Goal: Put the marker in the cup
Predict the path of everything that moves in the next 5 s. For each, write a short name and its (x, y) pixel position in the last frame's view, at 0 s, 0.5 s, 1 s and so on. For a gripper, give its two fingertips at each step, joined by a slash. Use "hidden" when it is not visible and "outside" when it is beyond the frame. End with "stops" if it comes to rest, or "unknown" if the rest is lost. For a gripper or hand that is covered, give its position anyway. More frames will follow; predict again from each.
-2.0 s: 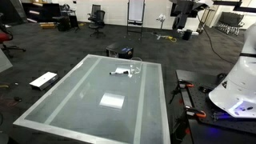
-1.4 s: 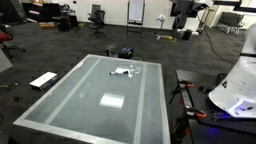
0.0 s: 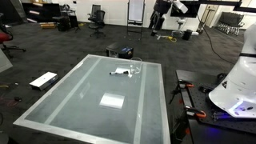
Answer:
gripper: (149, 29)/(152, 35) (139, 33)/(141, 41) (131, 42)/(135, 50) (125, 49)/(128, 57) (122, 59)/(125, 67) (122, 61)/(124, 70) (120, 63)/(123, 72) (118, 65)/(120, 73) (117, 69)/(118, 74) (117, 72)/(118, 73) (117, 72)/(118, 73)

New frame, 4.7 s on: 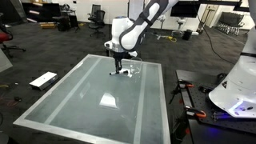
black and white marker: (119, 73) (117, 71) (114, 69) (112, 67) (110, 66) (110, 65) (110, 61) (110, 56) hidden hidden hidden
gripper: (117, 72)/(118, 73) (116, 71)/(117, 73) (114, 69)/(114, 70) (110, 65)/(110, 67) (108, 65)/(108, 66) (108, 64)/(108, 66) (108, 60)/(107, 62) (107, 53)/(106, 55) (116, 50)/(114, 52) (125, 46)/(123, 48) (126, 47)/(124, 49)

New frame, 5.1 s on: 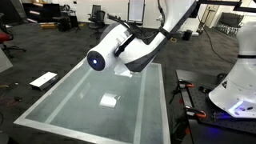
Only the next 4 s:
gripper: (127, 47)/(125, 49) (131, 47)/(128, 48) (133, 47)/(130, 47) (134, 48)/(132, 48) (136, 50)/(134, 50) (138, 51)/(134, 51) (140, 52)/(130, 52) (139, 50)/(127, 49) (139, 45)/(126, 43)

